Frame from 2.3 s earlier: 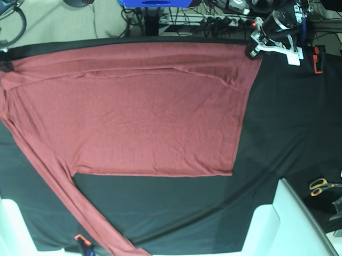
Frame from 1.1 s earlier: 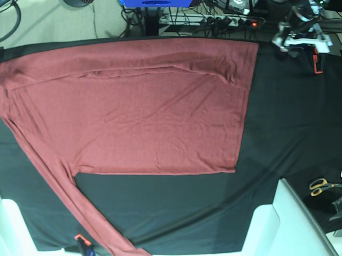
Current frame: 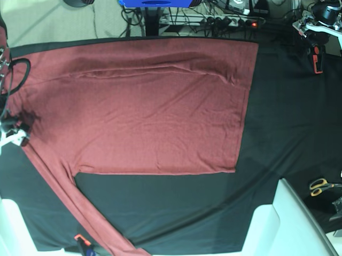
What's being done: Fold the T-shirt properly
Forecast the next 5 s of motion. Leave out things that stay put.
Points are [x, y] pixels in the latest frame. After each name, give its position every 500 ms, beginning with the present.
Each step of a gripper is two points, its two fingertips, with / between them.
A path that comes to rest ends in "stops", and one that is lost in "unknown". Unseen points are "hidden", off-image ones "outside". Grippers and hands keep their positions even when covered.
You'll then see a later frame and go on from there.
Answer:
robot's left gripper: [320, 44]/[303, 55] [319, 45]/[301, 55] [309, 52]/[291, 61] [301, 57]/[283, 66] [301, 58]/[283, 66] [302, 57]/[284, 66] [302, 57]/[284, 65] [310, 97]/[288, 106] [261, 136]/[239, 144] [244, 134]/[223, 142] [229, 132]/[228, 132]
robot's right gripper: [24, 147]/[11, 140] [14, 142]/[13, 141] [16, 141]/[16, 140] [23, 127]/[23, 127] [31, 128]/[20, 126] [34, 149]/[23, 145] [47, 150]/[36, 145] [43, 147]/[42, 146] [42, 146]/[41, 146] stops

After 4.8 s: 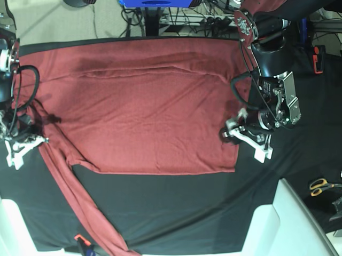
robot's left gripper: [237, 134]/[222, 139] [232, 128]/[231, 128] [239, 114]/[238, 114] [258, 119]/[236, 123] [267, 139]/[246, 148] [255, 146]/[235, 157] [242, 152]/[221, 161] [228, 152]/[227, 153] [235, 169]/[234, 169] [237, 172]/[236, 172] [240, 179]/[239, 179]
robot's right gripper: [40, 145]/[39, 145] [40, 145]/[39, 144] [40, 144]/[39, 143] [40, 144]/[39, 143] [40, 144]/[39, 143] [40, 144]/[39, 143] [40, 144]/[39, 143] [40, 144]/[39, 143] [38, 157]/[37, 156] [33, 163]/[32, 163] [27, 166]/[27, 166]

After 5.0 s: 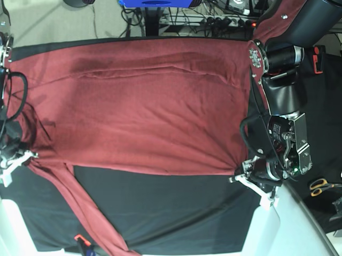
robot's left gripper: [240, 179]/[239, 179] [239, 178]/[238, 179] [239, 178]/[238, 178] [239, 178]/[238, 178] [239, 178]/[238, 178] [239, 178]/[238, 178] [238, 175]/[237, 175] [238, 175]/[238, 176] [240, 177]/[239, 177] [245, 171]/[244, 171] [246, 169]/[245, 169]
robot's right gripper: [27, 166]/[27, 166] [29, 165]/[29, 165] [35, 154]/[34, 153] [30, 167]/[20, 165] [46, 153]/[35, 154] [48, 149]/[37, 149] [43, 150]/[42, 150] [38, 162]/[37, 162] [23, 168]/[23, 168] [25, 173]/[25, 173] [31, 172]/[30, 172]

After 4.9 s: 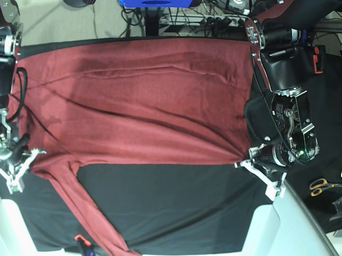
red long-sleeved T-shirt: [128, 110] [130, 110] [130, 110] [126, 108] [125, 106] [122, 102] [119, 99] [116, 96] stops
robot's left gripper: [247, 170]/[246, 170] [249, 175]/[248, 175] [248, 175]/[247, 175] [249, 162]/[248, 162] [247, 153]/[245, 153] [246, 143]/[245, 143] [248, 138]/[247, 138] [240, 121]/[239, 121] [233, 113]/[232, 112] [239, 107]/[237, 107] [238, 107]/[237, 107]
robot's right gripper: [29, 174]/[29, 174] [33, 177]/[33, 177] [37, 179]/[37, 179] [31, 176]/[31, 176] [25, 156]/[25, 156] [19, 143]/[18, 143] [13, 134]/[12, 134] [9, 124]/[9, 124] [13, 112]/[13, 112] [16, 110]/[16, 110] [17, 143]/[2, 144]

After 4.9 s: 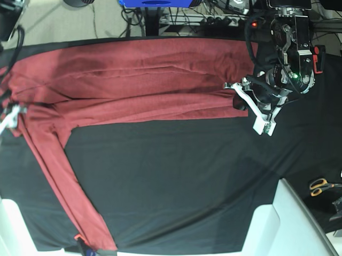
robot's left gripper: [238, 107]/[237, 107] [238, 107]/[237, 107] [228, 101]/[227, 101] [224, 95]/[223, 94] [221, 89]/[220, 88] [238, 95]/[218, 82] [253, 93]/[231, 82] [292, 94]/[272, 84] [324, 59]/[304, 51] [324, 64]/[304, 56] [322, 63]/[303, 56]
robot's right gripper: [16, 129]/[1, 130] [44, 163]/[29, 164] [42, 155]/[28, 157] [41, 155]/[27, 157] [33, 159]/[19, 159] [36, 168]/[22, 167] [37, 163]/[23, 161] [39, 152]/[35, 151] [32, 149]/[31, 149] [38, 137]/[38, 137] [43, 101]/[43, 101]

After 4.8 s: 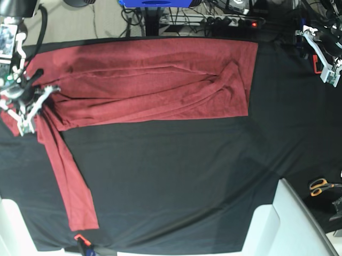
red long-sleeved T-shirt: [118, 91] [118, 90] [119, 89] [119, 89] [119, 89] [120, 88] [122, 87] stops
robot's left gripper: [324, 64]/[304, 56] [320, 60]/[301, 54] [317, 65]/[297, 58] [314, 65]/[295, 58] [314, 63]/[295, 56] [314, 64]/[294, 57] [314, 67]/[295, 60] [314, 66]/[295, 60] [314, 67]/[295, 60] [314, 65]/[294, 58] [328, 53]/[309, 48]
robot's right gripper: [40, 116]/[40, 116] [44, 94]/[43, 94] [56, 92]/[44, 96] [47, 155]/[34, 156] [62, 155]/[51, 153] [60, 147]/[60, 147] [86, 127]/[85, 127] [125, 98]/[124, 99] [117, 82]/[102, 93] [83, 148]/[69, 151] [85, 138]/[72, 140]

